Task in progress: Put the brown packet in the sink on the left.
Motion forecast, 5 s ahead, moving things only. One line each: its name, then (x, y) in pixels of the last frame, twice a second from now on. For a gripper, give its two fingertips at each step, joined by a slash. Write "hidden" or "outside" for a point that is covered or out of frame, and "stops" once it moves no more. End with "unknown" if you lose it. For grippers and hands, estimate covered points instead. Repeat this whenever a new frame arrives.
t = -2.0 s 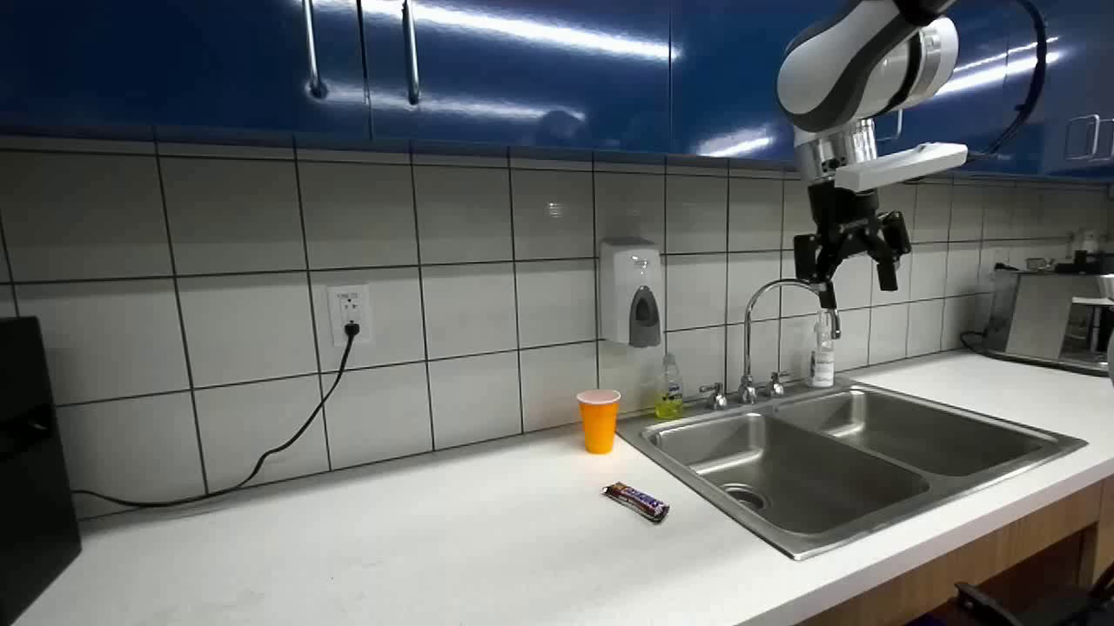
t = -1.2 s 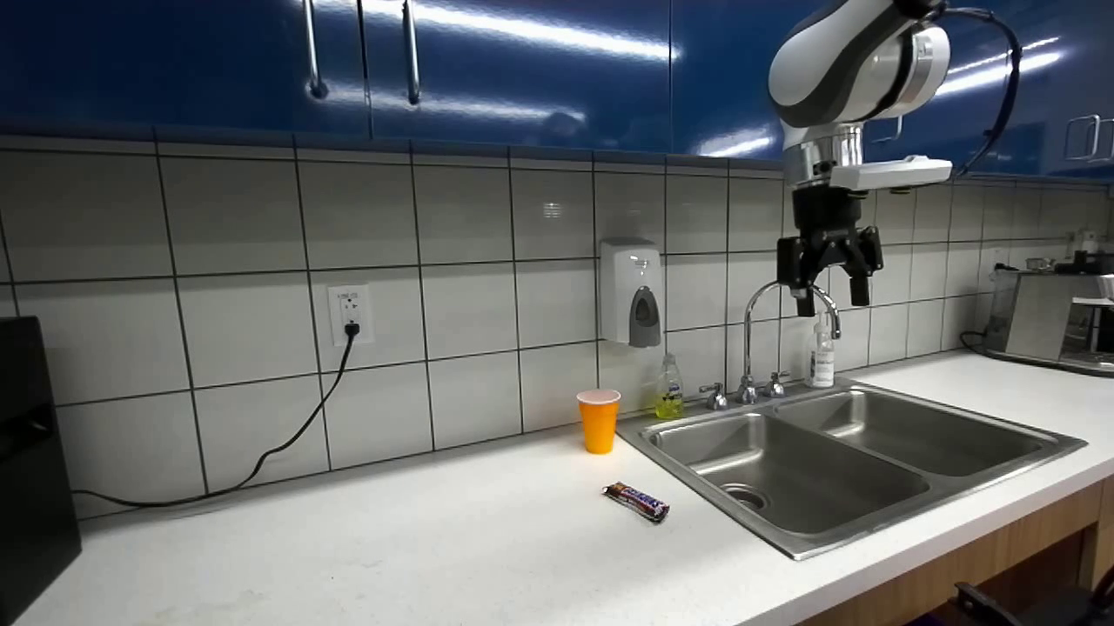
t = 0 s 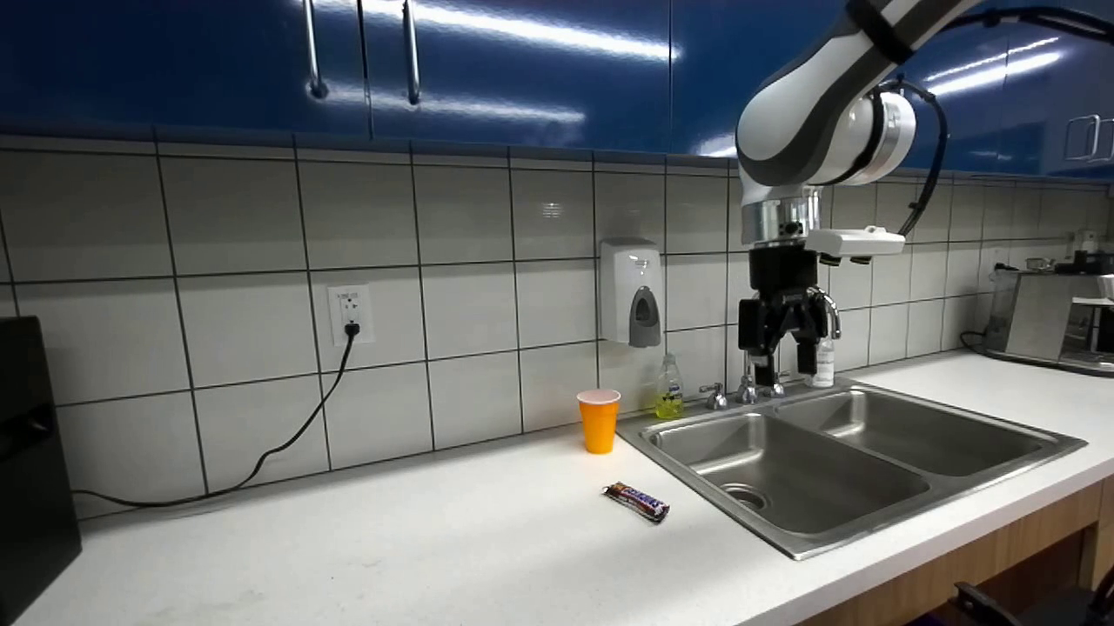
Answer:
gripper: (803, 372)/(768, 385) (788, 414)/(754, 432) (751, 441)/(716, 463) (715, 452)/(679, 474) (683, 457)/(647, 477) (668, 465)/(632, 484) (663, 476)/(628, 495) (661, 483)/(626, 503) (660, 489)/(625, 508) (659, 489)/(623, 509) (652, 502)/(632, 513)

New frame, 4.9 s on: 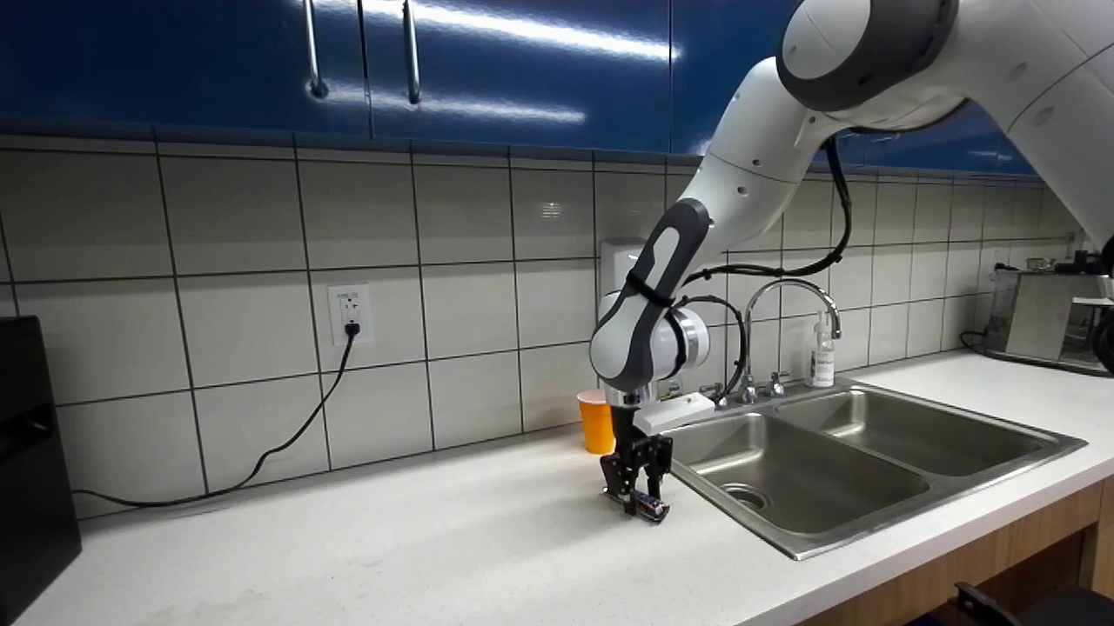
brown candy bar packet: (637, 503) (637, 499) (634, 491) (635, 473) (654, 457) (707, 441) (759, 424) (788, 450) (795, 481) (801, 505) (796, 517)
gripper: (653, 500)/(631, 513) (646, 504)/(638, 508) (644, 495)/(636, 499) (642, 478)/(634, 482) (662, 461)/(654, 464) (712, 438)/(703, 440) (768, 431)/(759, 433) (801, 459)/(791, 460) (808, 492)/(798, 493) (810, 514)/(800, 515) (811, 523)/(800, 524)

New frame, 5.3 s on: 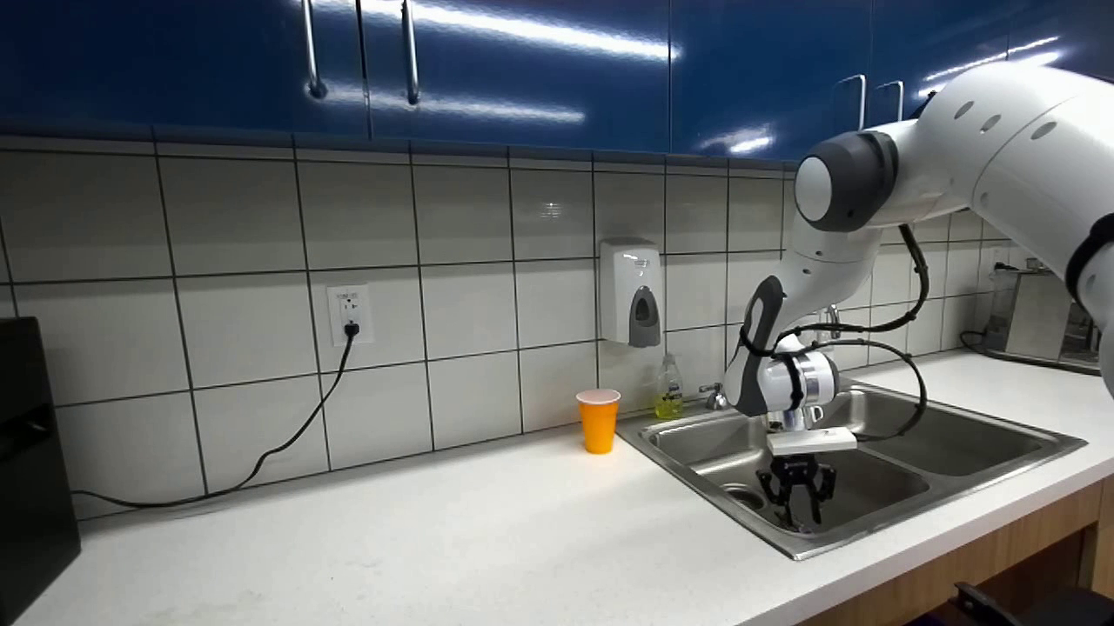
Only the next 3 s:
gripper: (816, 522)/(792, 525) (817, 501)/(772, 506) (798, 475)/(756, 481) (794, 455)/(754, 462) (812, 444)/(773, 452) (827, 438)/(788, 448) (848, 440)/(810, 453)

